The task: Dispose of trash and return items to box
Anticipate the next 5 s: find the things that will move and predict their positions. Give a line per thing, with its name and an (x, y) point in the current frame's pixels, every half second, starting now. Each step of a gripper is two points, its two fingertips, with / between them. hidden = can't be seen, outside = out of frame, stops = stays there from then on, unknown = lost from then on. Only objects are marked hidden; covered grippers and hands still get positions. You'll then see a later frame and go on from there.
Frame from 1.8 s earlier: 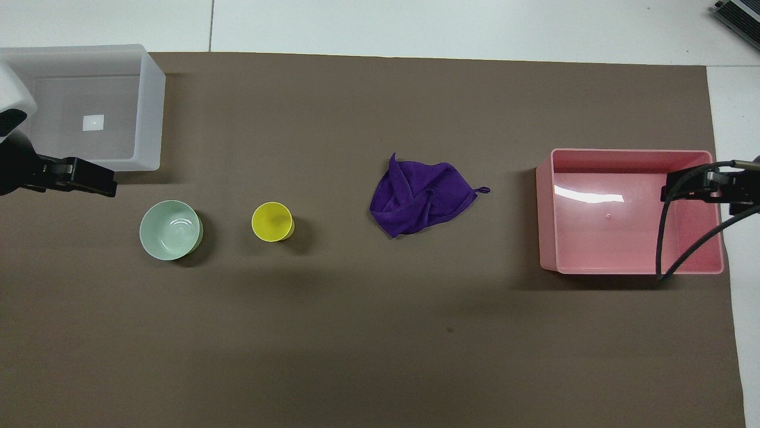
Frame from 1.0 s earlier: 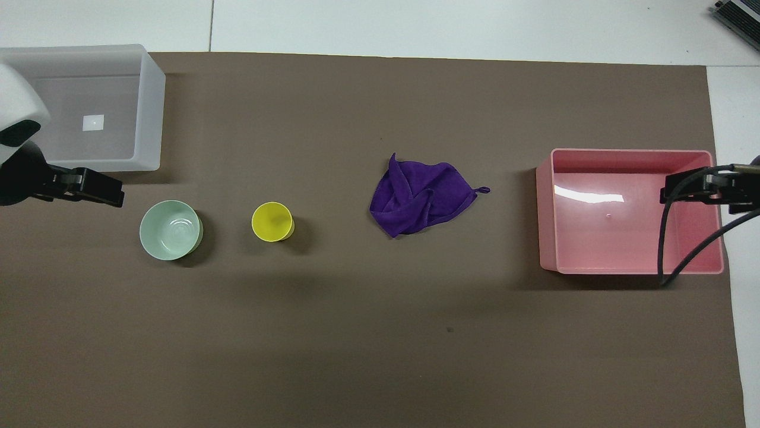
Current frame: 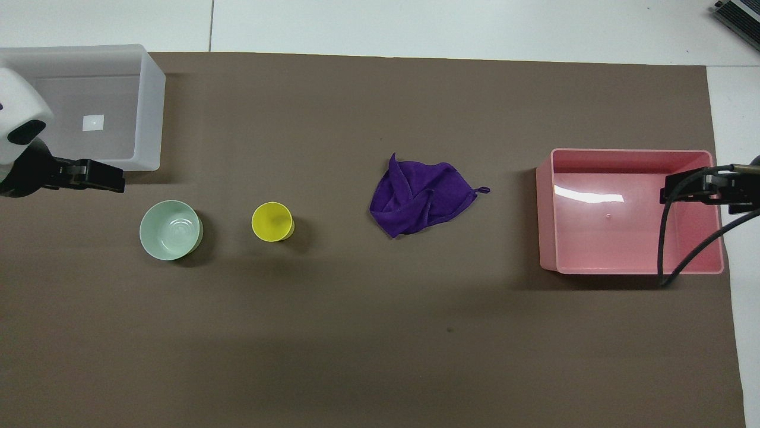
pale green bowl: (171, 231) (171, 231) (171, 231) (171, 231) (176, 224) (166, 211) (129, 184) (88, 136) (67, 98) (77, 96) (90, 103)
purple cloth: (422, 196) (422, 196) (422, 196) (422, 196) (422, 196) (422, 196) (422, 196) (422, 196) (422, 196) (427, 198) (448, 197)
robot's left gripper: (112, 183)/(50, 181) (133, 190)/(78, 189) (154, 202)/(106, 202) (168, 212)/(123, 212) (164, 217)/(143, 217) (146, 214)/(145, 214) (97, 187)/(96, 187) (54, 141)/(53, 142) (32, 101)/(30, 101) (43, 101)/(42, 102) (68, 116)/(67, 116)
robot's right gripper: (730, 206)/(665, 197) (730, 206)/(665, 197) (730, 206)/(665, 197) (730, 206)/(665, 197) (730, 206)/(665, 197) (705, 199)/(644, 193) (567, 174)/(514, 177) (471, 181)/(426, 184) (434, 191)/(393, 196) (427, 192)/(405, 195) (452, 194)/(446, 194)

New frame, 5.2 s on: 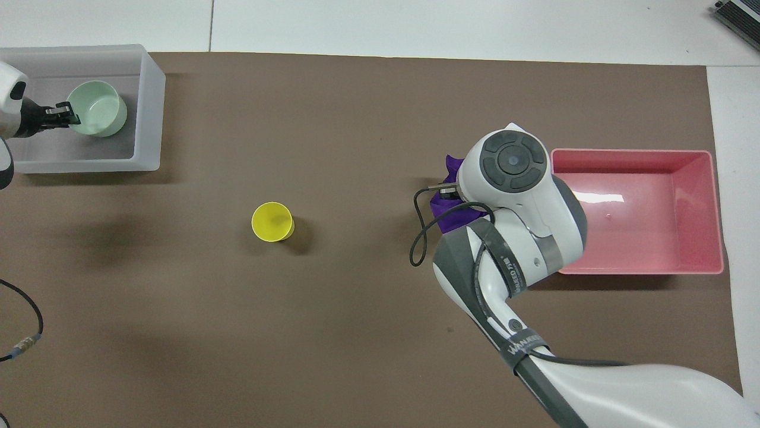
yellow cup: (273, 222) (273, 222) (273, 222) (273, 222) (273, 222) (273, 221) (264, 209) (183, 154) (99, 108) (74, 99) (87, 109)
purple cloth: (465, 196) (570, 192) (632, 194) (617, 208) (614, 217) stops
robot's left gripper: (70, 117)/(59, 120) (76, 105)/(33, 115) (133, 135)/(86, 143) (216, 176)/(170, 180) (251, 209)/(206, 209) (265, 221)/(234, 220) (254, 211)/(253, 211) (154, 156)/(153, 156) (69, 110)/(68, 110) (46, 103)/(45, 104) (63, 115)/(62, 116)
robot's right gripper: (474, 194)/(469, 194) (573, 187)/(567, 187) (650, 189)/(644, 190) (630, 208)/(624, 209) (651, 203)/(610, 205) (642, 197)/(592, 190) (698, 194)/(639, 183) outside/(692, 199) (752, 217)/(685, 203) stops

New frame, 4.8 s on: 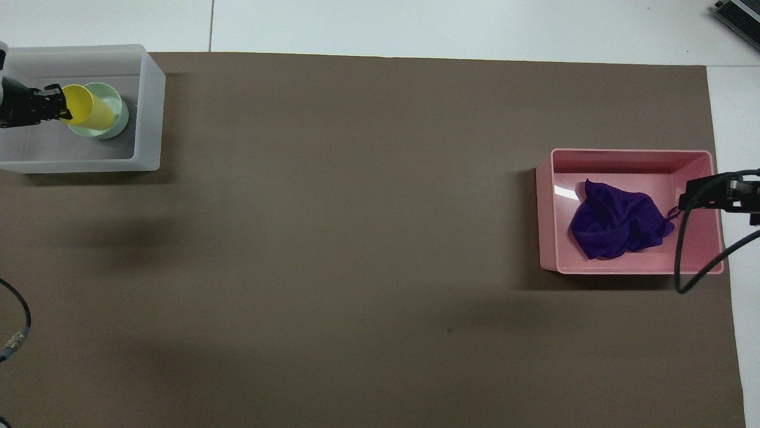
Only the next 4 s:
robot's left gripper: (60, 112)/(59, 113) (69, 113)/(59, 118) (88, 95)/(42, 104) (134, 118)/(79, 118) (134, 165)/(71, 160) (132, 176)/(67, 170) (126, 175)/(60, 169) (112, 178)/(46, 173) (115, 186)/(49, 179)

